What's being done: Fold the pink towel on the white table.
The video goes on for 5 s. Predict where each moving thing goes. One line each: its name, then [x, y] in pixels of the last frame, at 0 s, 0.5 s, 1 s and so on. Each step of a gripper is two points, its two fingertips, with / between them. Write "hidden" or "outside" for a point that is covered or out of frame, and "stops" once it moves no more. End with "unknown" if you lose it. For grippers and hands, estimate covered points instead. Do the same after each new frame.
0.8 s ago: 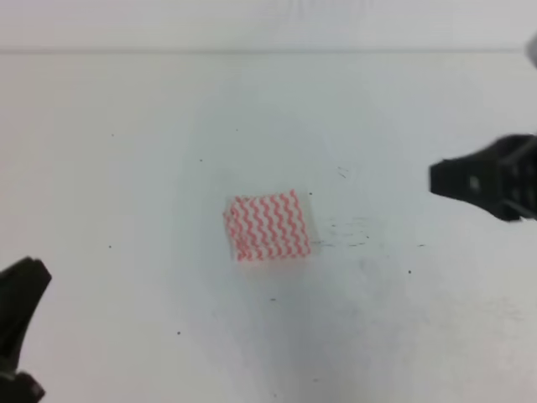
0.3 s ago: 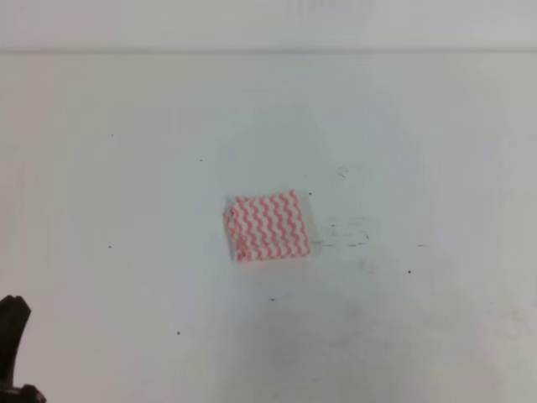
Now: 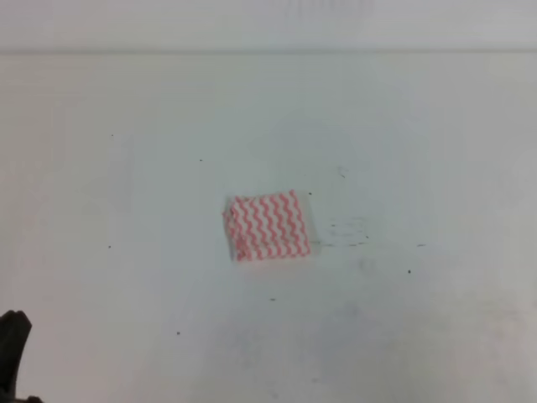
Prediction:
robot's left gripper: [3, 318]/[4, 318] [5, 322]/[6, 322] [5, 322]/[6, 322] [5, 322]/[6, 322] [4, 321]/[5, 321] [4, 321]/[5, 321] [3, 320]/[4, 321] [4, 313]/[5, 313] outside outside outside

